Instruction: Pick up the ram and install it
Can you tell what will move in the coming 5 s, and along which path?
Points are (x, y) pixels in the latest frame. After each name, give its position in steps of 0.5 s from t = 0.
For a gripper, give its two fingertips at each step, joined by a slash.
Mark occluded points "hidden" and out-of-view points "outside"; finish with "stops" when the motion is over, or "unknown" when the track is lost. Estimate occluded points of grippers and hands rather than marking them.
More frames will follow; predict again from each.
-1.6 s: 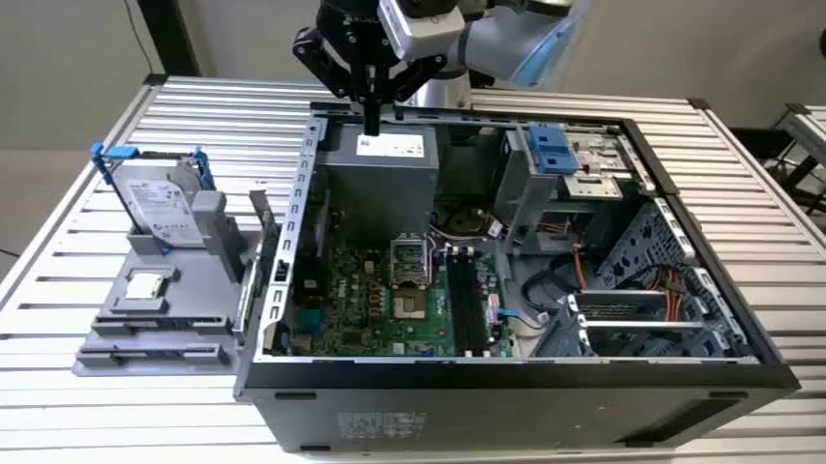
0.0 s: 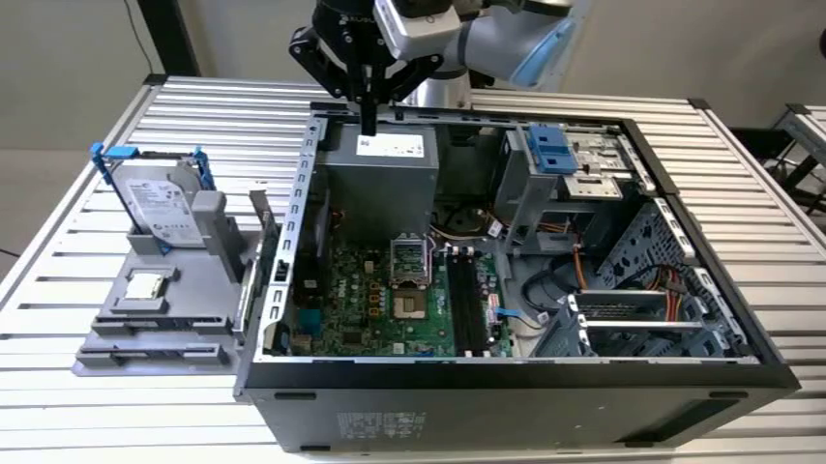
gripper: (369, 130)/(369, 130) (359, 130)/(359, 130) (348, 130)/(348, 130) (339, 129)/(339, 129) (330, 129)/(330, 129) (317, 128)/(317, 128) (304, 128)/(304, 128) (290, 127)/(290, 127) (275, 127)/(275, 127) (259, 126)/(259, 126) (242, 125)/(242, 125)

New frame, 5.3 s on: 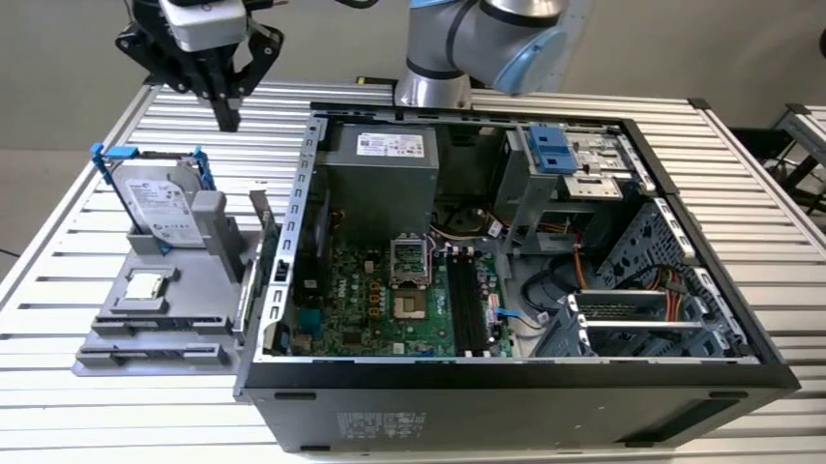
gripper: (232, 125)/(232, 125) (215, 124)/(215, 124) (199, 123)/(199, 123) (181, 123)/(181, 123) (168, 122)/(168, 122) (156, 122)/(156, 122) (145, 121)/(145, 121) (136, 120)/(136, 120) (135, 120)/(135, 120) (131, 124)/(131, 124) (124, 132)/(124, 132)

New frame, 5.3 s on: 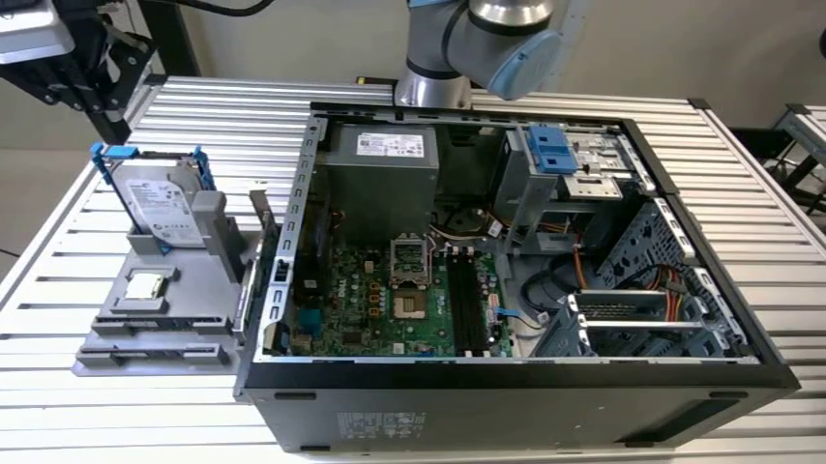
gripper: (120, 137)/(120, 137) (112, 147)/(112, 147) (103, 158)/(103, 158) (93, 170)/(93, 170) (84, 182)/(84, 182) (75, 195)/(75, 195) (70, 202)/(70, 202) stops

